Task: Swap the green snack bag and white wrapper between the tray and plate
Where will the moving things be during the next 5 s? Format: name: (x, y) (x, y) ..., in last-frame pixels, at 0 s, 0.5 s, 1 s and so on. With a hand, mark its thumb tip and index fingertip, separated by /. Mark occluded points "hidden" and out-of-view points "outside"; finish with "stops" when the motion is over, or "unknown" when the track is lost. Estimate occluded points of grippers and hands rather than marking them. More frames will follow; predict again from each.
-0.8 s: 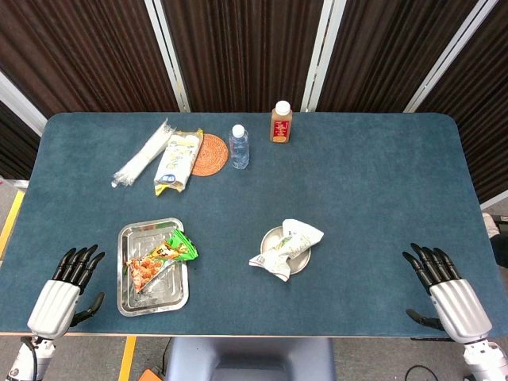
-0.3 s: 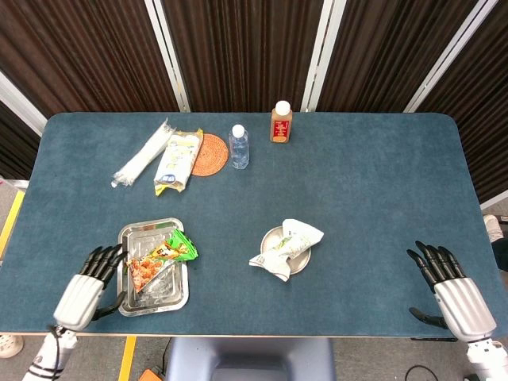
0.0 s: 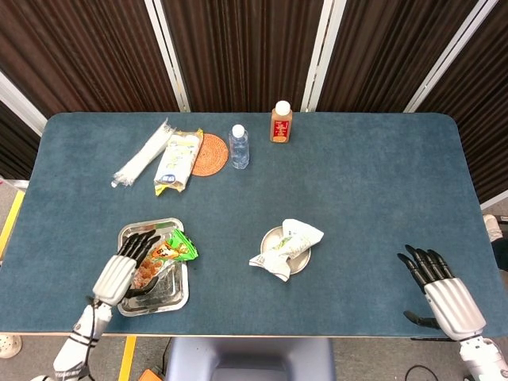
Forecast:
green and orange snack bag: (161, 258) (163, 256) (178, 233) (204, 210) (238, 208) (250, 210) stops
white wrapper: (287, 248) (287, 248) (287, 248) (287, 248) (287, 248) (287, 248) (287, 248) (287, 248) (282, 255) (258, 271) (241, 284)
left robot hand: (157, 278)/(160, 237) (160, 271)/(162, 239) (174, 244)/(175, 218) (200, 219)/(202, 197) (229, 212)/(235, 179) (230, 216)/(238, 178) (155, 248)/(159, 208) (87, 276)/(81, 234) (74, 277)/(67, 236) stops
right robot hand: (404, 313)/(398, 254) (406, 310)/(401, 252) (408, 308)/(404, 249) (412, 302)/(411, 243) (415, 298)/(415, 239) (406, 303)/(401, 244) (356, 289)/(340, 236) (308, 276)/(287, 228) (291, 266)/(282, 236) (266, 279)/(257, 252) (254, 288)/(240, 254)

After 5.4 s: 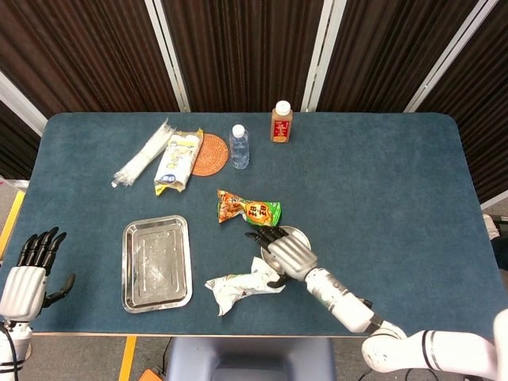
green and orange snack bag: (250, 210) (250, 210) (248, 210) (242, 214) (254, 221) (289, 238) (288, 246) stops
left robot hand: (74, 275)/(66, 233) (77, 274)/(70, 233) (72, 273)/(65, 232) (71, 274)/(63, 233) (79, 278)/(74, 237) (86, 283)/(83, 242) (89, 288)/(88, 246) (147, 307)/(157, 264) (209, 315)/(229, 273) (234, 308)/(252, 278) (234, 293)/(247, 272)
right robot hand: (268, 284)/(245, 234) (267, 233)/(260, 181) (246, 235)/(240, 188) (248, 224)/(244, 200) (263, 233)/(257, 207) (297, 249)/(290, 218) (307, 259)/(294, 207) (373, 278)/(372, 222) (405, 289)/(410, 231) stops

